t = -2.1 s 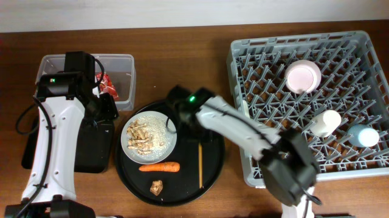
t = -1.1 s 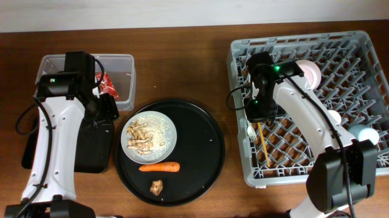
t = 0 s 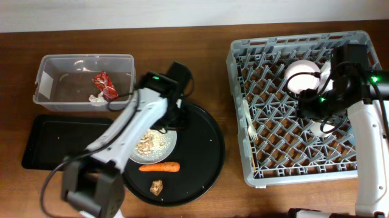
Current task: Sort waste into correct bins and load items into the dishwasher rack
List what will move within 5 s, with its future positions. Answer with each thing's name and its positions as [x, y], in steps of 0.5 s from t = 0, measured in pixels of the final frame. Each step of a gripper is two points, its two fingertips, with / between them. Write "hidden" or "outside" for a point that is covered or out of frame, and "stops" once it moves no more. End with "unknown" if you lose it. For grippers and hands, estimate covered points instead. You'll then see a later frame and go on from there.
light grey plate: [149, 137] [149, 137] [149, 137] [148, 137] [148, 136] [144, 133] [140, 129] [129, 126] [101, 123] [85, 125] [83, 127]
rice and peanut shells: [146, 136] [146, 136] [146, 136] [146, 136] [145, 135] [141, 132] [137, 127] [126, 123] [98, 121] [83, 125] [80, 131]
brown food scrap: [156, 188] [156, 188] [156, 188] [154, 187] [154, 187] [150, 187] stops
robot's left gripper: [162, 128]/[184, 129] [168, 136]/[187, 137] [171, 139]/[187, 141] [174, 141]/[183, 142] [173, 140]/[175, 141] [167, 142]/[167, 142] [168, 133]/[168, 133] [163, 132]/[163, 132] [130, 121]/[130, 121] [114, 118]/[114, 118] [113, 118]/[113, 118]

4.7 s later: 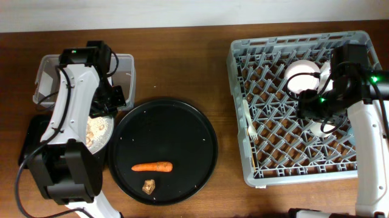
light grey plate: [83, 126] [84, 128] [86, 130] [90, 129] [90, 128] [89, 127] [85, 124] [81, 121] [81, 122] [80, 123] [77, 121]
rice and peanut shells: [80, 128] [81, 132] [81, 137] [82, 141] [82, 144] [83, 145] stops
robot's left gripper: [114, 118]/[114, 118] [110, 118]/[110, 118] [110, 117]/[110, 117] [109, 115]/[109, 115] [100, 116]/[100, 116] [93, 112]/[93, 112] [88, 110]/[88, 110] [81, 108]/[81, 108] [80, 109]/[80, 109] [79, 110]/[79, 110] [76, 109]/[76, 109]

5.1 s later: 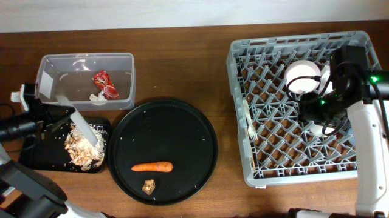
light grey plate: [77, 121] [83, 120] [147, 119] [174, 128] [181, 137] [185, 139] [185, 139] [185, 139] [178, 139] [203, 121] [250, 91]
orange carrot: [153, 167] [153, 167] [153, 167] [153, 167] [153, 167] [153, 167] [153, 167] [153, 167] [153, 169] [152, 172] [151, 176]
robot's left gripper: [76, 109]/[76, 109] [82, 108]/[82, 108] [161, 119]/[161, 119] [195, 140]/[195, 140] [194, 146]/[200, 148] [119, 123]/[138, 120] [98, 126]/[117, 120] stops
robot's right gripper: [299, 117]/[321, 121] [299, 117]/[321, 121] [299, 117]/[321, 122] [299, 117]/[321, 122] [298, 117]/[322, 122] [284, 114]/[308, 118] [202, 127]/[224, 121] [196, 144]/[217, 143] [191, 150]/[210, 150] [207, 142]/[207, 142] [294, 67]/[294, 67]

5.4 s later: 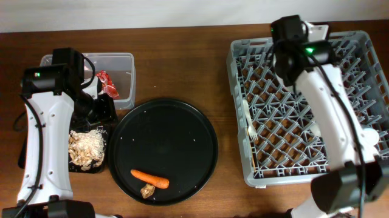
light grey plate: [288, 68] [283, 77] [265, 79] stops
orange carrot: [150, 179] [150, 179] [150, 179] [150, 179] [150, 180] [150, 183] [153, 174] [131, 148] [87, 141] [70, 152] [73, 161]
brown food scrap: [148, 191] [148, 191] [148, 191] [148, 191] [147, 192] [146, 193] [147, 182] [144, 175] stops
round black tray: [163, 151] [163, 151] [163, 151] [163, 151] [163, 151] [163, 151] [171, 144] [174, 142] stops
robot's left gripper: [98, 127]/[117, 121] [98, 127]/[117, 121] [98, 127]/[117, 121] [97, 127]/[118, 121] [132, 152]/[153, 142] [142, 185]/[161, 172] [148, 179]/[157, 172] [142, 147]/[145, 145] [69, 141]/[71, 138] [72, 155]/[74, 152] [69, 157]/[79, 144]
robot's right gripper: [324, 66]/[324, 66] [309, 76]/[309, 76] [244, 94]/[270, 88] [293, 81]/[331, 88] [297, 91]/[333, 98] stops

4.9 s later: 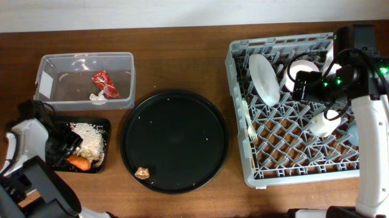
robot's left gripper: [71, 162]/[81, 149] [109, 142]/[127, 131] [136, 174]/[156, 166] [139, 176]/[153, 171] [143, 172]/[148, 171] [130, 155]/[134, 153] [79, 149]/[81, 145] [72, 159]/[81, 145] [89, 126]/[104, 114] [99, 121]/[132, 117] [77, 126]/[114, 118]
robot's right gripper: [296, 92]/[332, 99] [296, 92]/[332, 99] [296, 92]/[332, 99] [296, 93]/[332, 99] [296, 92]/[332, 99] [296, 93]/[332, 99] [296, 93]/[332, 99] [296, 93]/[332, 99] [294, 92]/[330, 99] [280, 98]/[312, 103] [289, 106]/[324, 110]

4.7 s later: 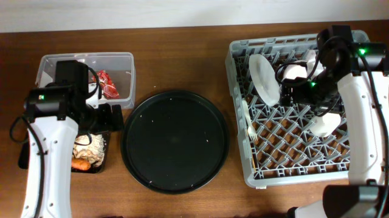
robot's left gripper: [86, 132]/[120, 125] [80, 143]/[116, 136] [84, 155]/[118, 146] [84, 155]/[119, 146] [84, 156]/[119, 146] [84, 156]/[119, 146] [84, 156]/[119, 146] [85, 159]/[120, 149] [102, 139]/[134, 138] [108, 136]/[141, 141] [109, 136]/[141, 141]
robot's right gripper: [282, 104]/[315, 109] [298, 128]/[336, 134] [305, 147]/[343, 154] [301, 151]/[339, 157] [284, 130]/[317, 131] [271, 132]/[301, 131] stops

